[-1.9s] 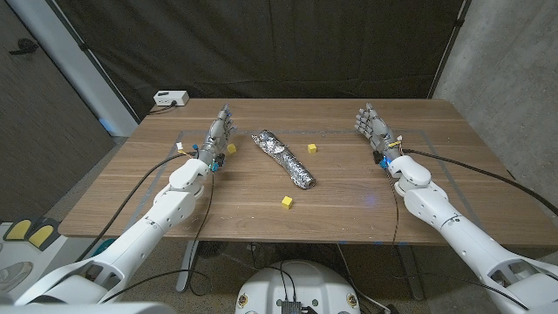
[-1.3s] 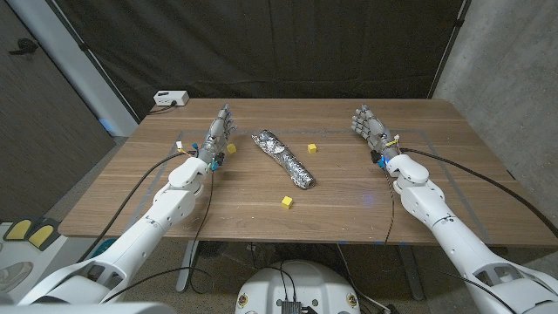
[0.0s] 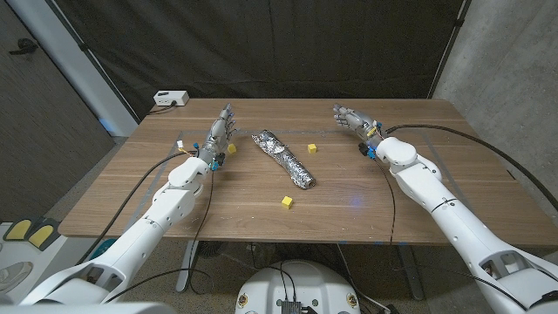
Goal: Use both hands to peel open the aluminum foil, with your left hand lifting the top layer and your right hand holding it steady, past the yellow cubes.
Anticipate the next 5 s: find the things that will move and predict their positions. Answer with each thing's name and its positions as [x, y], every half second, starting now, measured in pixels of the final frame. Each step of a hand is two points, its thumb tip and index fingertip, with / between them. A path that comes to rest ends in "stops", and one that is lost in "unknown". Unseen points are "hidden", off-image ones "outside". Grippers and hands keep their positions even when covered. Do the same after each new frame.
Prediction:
left robot hand: [231, 113]/[229, 104] [232, 114]/[229, 105] [232, 114]/[229, 105] [233, 114]/[230, 105] [235, 113]/[230, 103] [236, 111]/[231, 102] [237, 111]/[231, 101] [236, 112]/[231, 101] [217, 110]/[219, 103] [210, 111]/[211, 103] [206, 112]/[206, 104]
right robot hand: [337, 106]/[334, 110] [323, 106]/[326, 110] [311, 108]/[315, 110] [303, 113]/[308, 111] [301, 120]/[305, 114] [300, 125]/[305, 117] [299, 131]/[305, 120] [296, 135]/[303, 122] [294, 138]/[299, 125] [289, 143]/[295, 127] [285, 147]/[291, 130]

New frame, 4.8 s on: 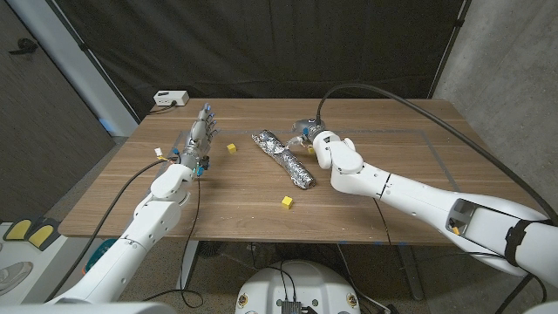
aluminum foil roll: [284, 159] [283, 158] [283, 158] [282, 157] [282, 154] [285, 152] [288, 153] [290, 155] [290, 159] [289, 152] [289, 144]
right robot hand: [286, 146]/[293, 128] [284, 148]/[289, 132] [282, 151]/[285, 136] [279, 153]/[281, 139] [280, 153]/[279, 140] [284, 153]/[281, 140] [285, 154]/[283, 141] [287, 159]/[284, 142] [285, 157]/[284, 144] [282, 149]/[286, 138] [281, 140]/[287, 131]

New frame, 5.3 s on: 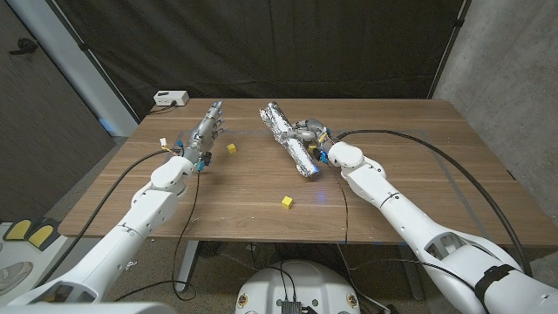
aluminum foil roll: [289, 140] [288, 138] [282, 138] [276, 133] [273, 133] [270, 133] [267, 134] stops
left robot hand: [216, 106]/[221, 101] [230, 99]/[224, 99] [245, 101]/[231, 95] [251, 108]/[235, 97] [255, 115]/[242, 101] [252, 117]/[241, 103] [249, 119]/[240, 105] [246, 120]/[240, 107] [245, 120]/[240, 107] [244, 117]/[239, 107] [242, 115]/[236, 106]
right robot hand: [281, 135]/[286, 127] [278, 133]/[285, 125] [273, 133]/[280, 125] [267, 129]/[274, 120] [265, 126]/[272, 118] [266, 126]/[269, 120] [267, 127]/[267, 122] [269, 127]/[264, 124] [266, 116]/[260, 129] [268, 111]/[255, 137] [267, 114]/[253, 139]

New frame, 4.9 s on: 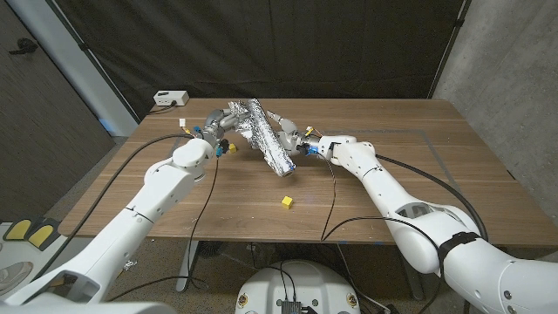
aluminum foil roll: [263, 136] [262, 133] [261, 129] [262, 127] [262, 124] [262, 121] [262, 119] [262, 117] [261, 115] [264, 120] [273, 126]
left robot hand: [242, 116]/[237, 106] [240, 110]/[233, 104] [238, 105]/[231, 99] [240, 99]/[231, 94] [242, 93]/[232, 89] [243, 88]/[233, 83] [243, 83]/[233, 78] [243, 81]/[232, 75] [242, 77]/[228, 70] [248, 72]/[227, 59] [248, 66]/[205, 45]
right robot hand: [268, 113]/[254, 139] [266, 119]/[251, 140] [266, 118]/[249, 141] [266, 117]/[249, 142] [266, 117]/[249, 143] [268, 118]/[249, 144] [270, 120]/[249, 143] [273, 124]/[248, 142] stops

